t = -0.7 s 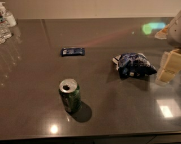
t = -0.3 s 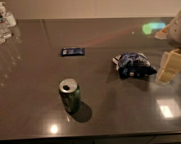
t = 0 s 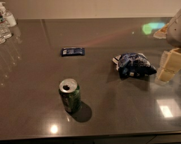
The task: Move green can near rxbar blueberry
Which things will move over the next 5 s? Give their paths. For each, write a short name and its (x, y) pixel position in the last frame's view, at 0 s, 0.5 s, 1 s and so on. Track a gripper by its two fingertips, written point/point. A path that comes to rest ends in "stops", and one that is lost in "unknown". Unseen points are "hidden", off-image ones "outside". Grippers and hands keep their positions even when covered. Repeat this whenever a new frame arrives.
green soda can: (70, 96) (70, 96) (70, 96) (70, 96) (70, 96) (70, 96) (70, 96) (70, 96) (70, 96) (70, 95) (73, 86)
robot gripper with yellow fingers: (159, 83)/(154, 36) (148, 87)/(141, 39) (134, 94)/(124, 44) (117, 101)/(105, 51) (105, 106)/(93, 56) (96, 110)/(84, 60) (86, 114)/(75, 65) (80, 116)/(70, 68) (75, 114)/(67, 73) (68, 103)/(64, 81) (71, 92)/(67, 72)

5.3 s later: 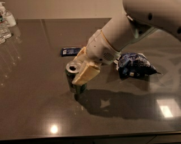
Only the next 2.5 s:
green soda can: (76, 77) (79, 63) (80, 56) (79, 52) (81, 51) (81, 50)
robot gripper with yellow fingers: (74, 83)/(72, 64) (76, 67)/(76, 50) (76, 59)/(78, 44) (75, 53)/(77, 41) (76, 52)/(79, 40) (77, 51)/(79, 40)

